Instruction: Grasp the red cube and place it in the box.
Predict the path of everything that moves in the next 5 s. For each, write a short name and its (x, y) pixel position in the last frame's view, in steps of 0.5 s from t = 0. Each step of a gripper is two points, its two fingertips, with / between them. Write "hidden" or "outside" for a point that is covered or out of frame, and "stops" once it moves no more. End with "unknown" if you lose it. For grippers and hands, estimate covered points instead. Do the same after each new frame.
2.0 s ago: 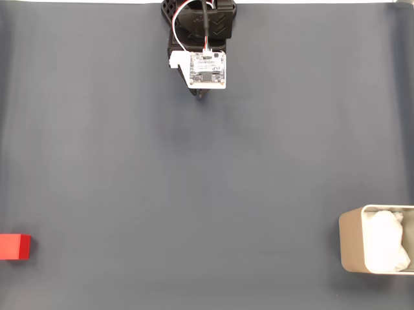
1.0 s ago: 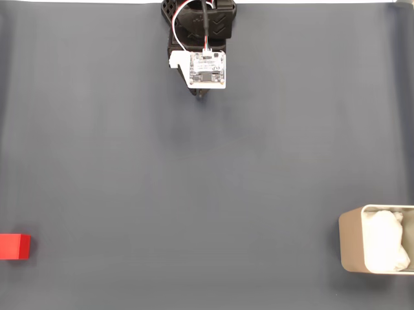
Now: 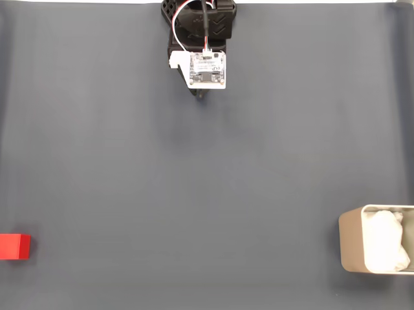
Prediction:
gripper: (204, 84)/(204, 84) (208, 114)/(208, 114) (209, 113)/(209, 113) (196, 112)/(196, 112) (162, 123)/(162, 123) (121, 145)/(121, 145) (92, 166)/(92, 167) (81, 189)/(79, 190) (71, 212)/(70, 213) (58, 219)/(56, 220) (51, 218)/(33, 231)

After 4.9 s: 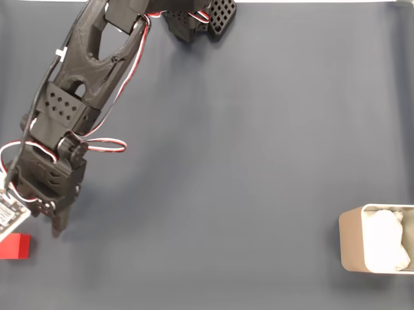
red cube: (12, 247) (12, 247) (12, 247) (12, 247) (12, 247) (12, 247) (13, 247) (17, 251) (24, 256) stops
gripper: (55, 219)/(43, 229) (37, 214)/outside (29, 217)/outside (20, 230)/outside (17, 241)/outside (13, 246)/outside (18, 244)/outside (27, 243)/outside (32, 250)/outside (31, 254)/outside (32, 256)/outside

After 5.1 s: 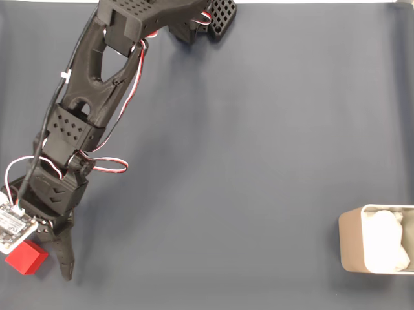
red cube: (27, 256) (25, 256) (24, 256) (35, 255) (47, 253) (71, 254) (158, 261) (238, 251) (314, 232) (342, 232) (369, 233)
gripper: (32, 256)/outside (34, 253)/(7, 275) (36, 252)/(21, 263) (34, 253)/(23, 261) (33, 245)/(22, 253) (82, 246)/(74, 256) (161, 257)/(158, 269) (233, 245)/(235, 257) (303, 228)/(310, 238) (352, 214)/(363, 223) (368, 227)/(379, 236)

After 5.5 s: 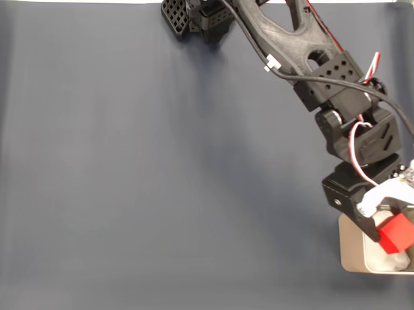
red cube: (397, 233) (402, 231) (405, 230) (394, 235) (378, 243) stops
gripper: (384, 231)/(396, 240) (395, 228)/(408, 236) (394, 228)/(406, 237) (390, 232)/outside (390, 230)/outside (393, 232)/outside (392, 234)/outside (332, 258)/(332, 259) (219, 178)/(219, 179) (210, 115)/(210, 115) (206, 87)/(206, 87)

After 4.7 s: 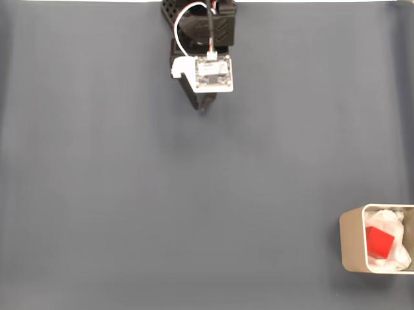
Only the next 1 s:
gripper: (208, 104)/(208, 104) (205, 79)/(205, 79) (205, 78)/(205, 78)

